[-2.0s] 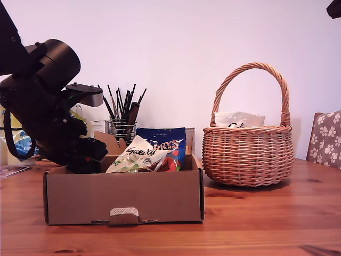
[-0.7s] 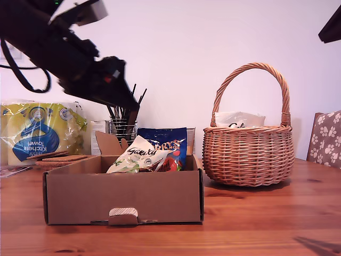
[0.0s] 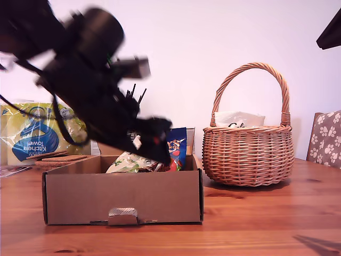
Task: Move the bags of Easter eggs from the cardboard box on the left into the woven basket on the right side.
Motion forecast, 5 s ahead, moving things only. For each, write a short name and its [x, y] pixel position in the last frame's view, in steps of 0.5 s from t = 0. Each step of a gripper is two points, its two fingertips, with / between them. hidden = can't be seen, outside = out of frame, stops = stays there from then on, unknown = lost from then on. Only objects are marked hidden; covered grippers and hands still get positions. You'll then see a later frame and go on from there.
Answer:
white and green Galaxy egg bag: [140, 162] [138, 165] [134, 169] [112, 151] [147, 81] [196, 63] [235, 67] [246, 100] [253, 113] [259, 125] [258, 125]
robot's left gripper: [134, 152]/[167, 161] [124, 176]/[159, 188] [131, 181]/[146, 187] [118, 159]/[125, 162] [154, 75]/[161, 74] [197, 57]/[203, 54] [244, 45]/[250, 43] [253, 101]/[260, 100] [244, 100]/[267, 100] [242, 78]/[260, 78] [231, 109]/[233, 109]
robot's right gripper: [319, 47]/[320, 47] [319, 47]/[320, 47] [319, 47]/[320, 47] [319, 47]/[320, 47] [324, 46]/[325, 46] outside outside outside outside stops

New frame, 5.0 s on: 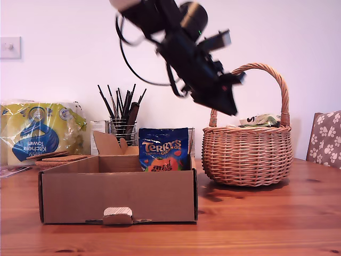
blue Terry's mini eggs bag: [163, 158] [163, 158] [163, 158] [163, 158] [163, 159] [162, 159] [160, 159] [160, 159] [167, 161] [163, 155] [163, 71]
open cardboard box: [119, 187] [119, 187] [119, 187] [119, 187] [119, 187] [120, 189] [121, 190] [122, 191] [140, 195] [136, 195] [136, 195]
robot's left gripper: [233, 113]/[236, 113] [202, 55]/[202, 55] [151, 60]/[151, 60] [137, 56]/[148, 57] [147, 91]/[159, 92] [149, 135]/[160, 134] [164, 159]/[171, 154] [156, 171]/[163, 164] [164, 185]/[166, 182] [159, 178]/[160, 177] [166, 85]/[166, 84]

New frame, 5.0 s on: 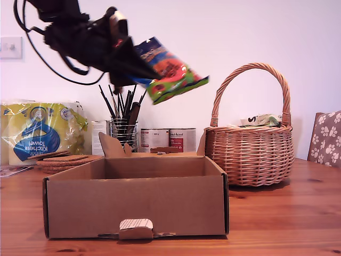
blue Terry's mini eggs bag: [163, 71] [181, 75] [174, 3] [188, 13] [202, 28] [213, 52] [227, 71] [236, 93] [237, 101] [236, 110] [232, 116]
robot's left gripper: [166, 85]/[166, 84] [174, 103]/[175, 103] [166, 1]/[167, 0] [187, 22]/[188, 22] [198, 11]/[198, 11] [213, 60]/[214, 59] [229, 84]/[230, 84] [241, 106]/[242, 106] [235, 105]/[255, 100] [213, 84]/[234, 81] [187, 71]/[199, 68]

